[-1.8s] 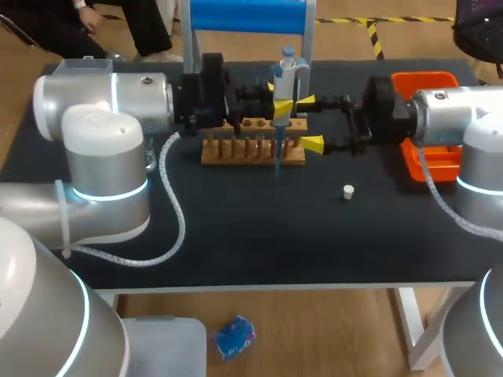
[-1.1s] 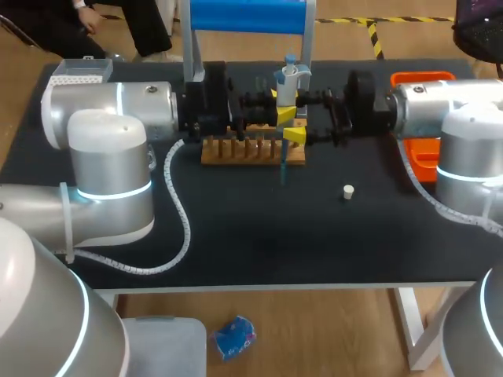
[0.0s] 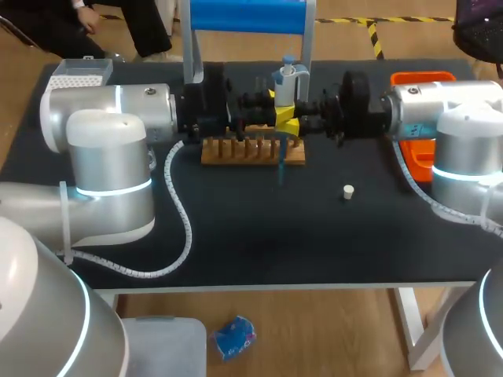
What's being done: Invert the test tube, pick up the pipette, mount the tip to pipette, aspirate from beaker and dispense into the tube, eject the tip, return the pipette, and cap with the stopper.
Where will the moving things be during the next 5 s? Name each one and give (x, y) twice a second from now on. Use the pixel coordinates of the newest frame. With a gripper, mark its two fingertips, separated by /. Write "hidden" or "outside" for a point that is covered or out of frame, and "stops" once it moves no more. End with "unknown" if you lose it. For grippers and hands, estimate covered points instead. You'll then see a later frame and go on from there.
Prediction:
white and blue pipette: (285, 103) (310, 97) (358, 78) (416, 61) (462, 60) (479, 57) (477, 50) stops
clear pipette tip: (281, 177) (300, 169) (341, 151) (392, 130) (432, 125) (448, 124) (446, 119) stops
robot's left gripper: (291, 100)/(294, 109) (263, 68)/(279, 97) (256, 71)/(276, 102) (257, 68)/(277, 99) (281, 39)/(303, 72) (305, 18)/(325, 51) (313, 10)/(333, 43) (326, 7)/(345, 41) outside/(382, 31) outside/(391, 27) outside/(431, 16)
robot's right gripper: (274, 123)/(273, 115) (291, 117)/(289, 109) (344, 96)/(343, 88) (401, 78)/(400, 69) (446, 76)/(445, 68) (467, 71)/(467, 63) (462, 65)/(462, 58) stops

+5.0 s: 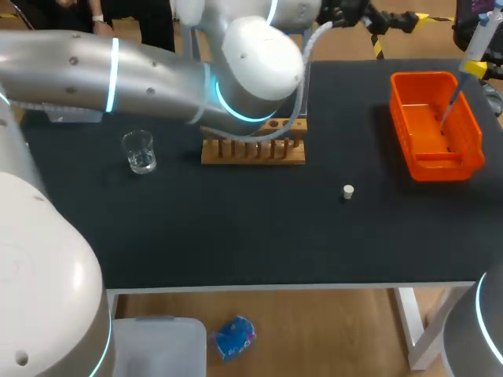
clear pipette tip: (446, 116) (446, 116) (446, 116) (446, 116) (446, 116) (446, 116) (446, 116) (446, 117) (446, 118) (441, 133) (436, 142)
robot's left gripper: outside/(427, 16) outside/(472, 15) outside/(474, 15) outside/(483, 2) (486, 1)/(486, 1) (490, 5)/(490, 5) (493, 7)/(493, 7) (491, 11)/(491, 11) (491, 13)/(491, 13) (487, 18)/(487, 18) (491, 9)/(491, 9)

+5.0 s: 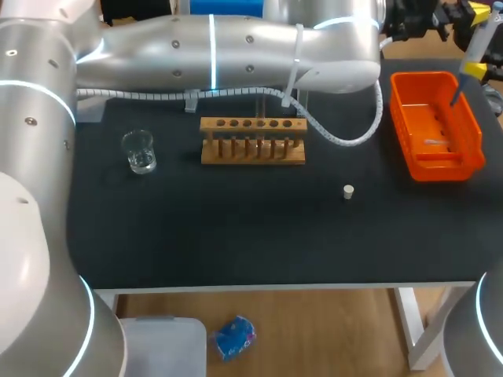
white and blue pipette: (475, 50) (475, 49) (475, 49) (473, 53) (456, 66) (434, 82) (425, 91) (402, 105) (372, 115) (345, 116) (326, 115)
robot's left gripper: (491, 9)/(491, 9) outside (443, 3)/(462, 29) (438, 0)/(457, 28) (405, 18)/(428, 50) (357, 53)/(381, 83) (342, 52)/(365, 83) (327, 69)/(350, 100) (311, 79)/(331, 110) (300, 88)/(320, 119) (297, 84)/(315, 114)
robot's right gripper: (462, 64)/(461, 57) (463, 63)/(462, 56) (462, 63)/(462, 56) (462, 63)/(461, 56) (444, 79)/(442, 71) (412, 105)/(409, 96) (410, 106)/(409, 97) (388, 126)/(387, 118) (355, 132)/(353, 124) (330, 135)/(328, 127) (313, 135)/(310, 127)

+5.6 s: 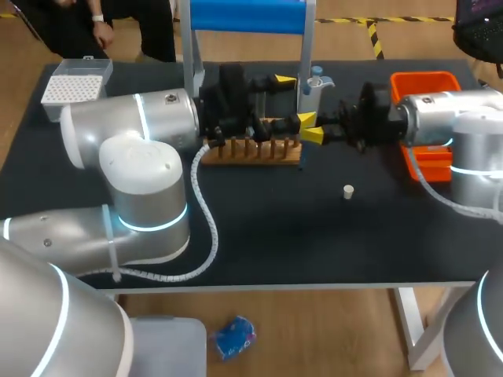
white and blue pipette: (310, 114) (299, 113) (299, 112) (298, 113) (298, 113) (298, 112) (288, 105) (276, 95) (261, 83) (244, 64) (245, 58)
robot's left gripper: (297, 83)/(315, 113) (298, 86)/(315, 115) (296, 89)/(313, 118) (297, 90)/(313, 119) (296, 91)/(312, 118) (299, 97)/(308, 112) (302, 101)/(307, 109) (293, 88)/(299, 95) (261, 72)/(269, 77) (245, 47)/(255, 51) (247, 45)/(257, 49)
robot's right gripper: (298, 132)/(296, 124) (289, 134)/(286, 126) (289, 134)/(285, 126) (288, 135)/(285, 127) (287, 134)/(284, 126) (288, 134)/(285, 126) (288, 133)/(285, 125) (307, 141)/(299, 114) (341, 125)/(337, 97) (337, 100)/(340, 74) (336, 100)/(340, 74)

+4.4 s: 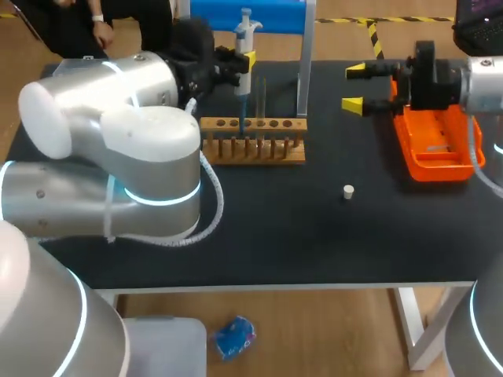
white and blue pipette: (244, 64) (248, 60) (233, 47) (217, 39) (208, 32) (205, 28) (205, 27) (206, 24) hidden hidden hidden
robot's left gripper: (243, 50)/(253, 54) (247, 45)/(257, 49) (231, 33)/(241, 36) (214, 25)/(223, 27) (205, 19)/(214, 21) (201, 14)/(211, 15) (201, 13)/(211, 14) (201, 13)/(211, 14) (200, 8)/(210, 9) stops
robot's right gripper: (340, 102)/(342, 75) (336, 101)/(340, 74) (317, 81)/(325, 57) (298, 59)/(308, 39) (272, 48)/(283, 29) (256, 42)/(268, 25) (257, 39)/(272, 23) stops

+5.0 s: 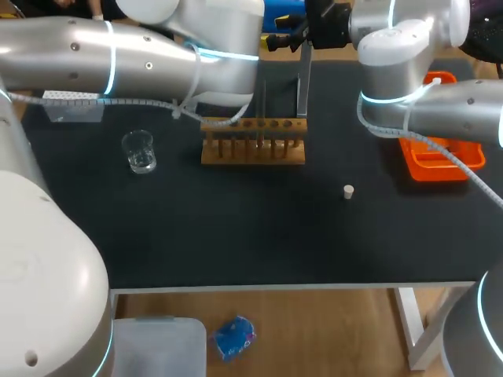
robot's left gripper: (200, 7)/(210, 8) (199, 9)/(209, 10) (199, 14)/(209, 15) (199, 17)/(209, 18) (199, 20)/(209, 21) (200, 22)/(210, 23) (201, 23)/(210, 23) (200, 24)/(211, 24) (199, 24)/(213, 24) (198, 22)/(214, 23) (199, 25)/(216, 26)

